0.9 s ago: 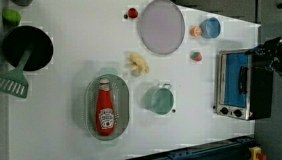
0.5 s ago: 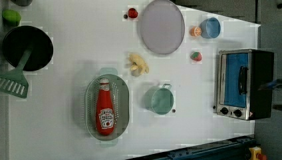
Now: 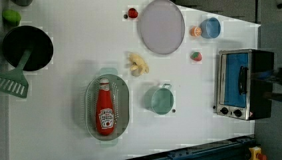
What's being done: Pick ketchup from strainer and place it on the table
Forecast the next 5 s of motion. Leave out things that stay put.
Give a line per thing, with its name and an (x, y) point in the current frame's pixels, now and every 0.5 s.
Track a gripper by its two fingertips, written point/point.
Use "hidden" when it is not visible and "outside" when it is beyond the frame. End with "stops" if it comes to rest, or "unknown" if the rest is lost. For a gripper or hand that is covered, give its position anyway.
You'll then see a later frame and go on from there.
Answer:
red ketchup bottle: (105, 109) (105, 109) (105, 109) (105, 109) (105, 109) (104, 113) (103, 117) (106, 124) (134, 100) (165, 81) (200, 72)
robot gripper: (252, 76)/(264, 95) (161, 89)/(168, 90) (132, 101)/(139, 103) (111, 109)/(120, 110) (100, 111)/(113, 110) (97, 113)/(111, 113) (96, 115)/(110, 116) (99, 121)/(114, 122) (127, 96)/(142, 98) (158, 76)/(173, 78) (194, 68)/(208, 70)

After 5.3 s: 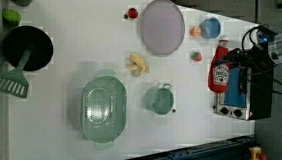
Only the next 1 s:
red ketchup bottle: (219, 67) (200, 75) (181, 82)
robot gripper: (214, 63)/(228, 65) (200, 71)/(213, 74) (186, 80)/(198, 84)

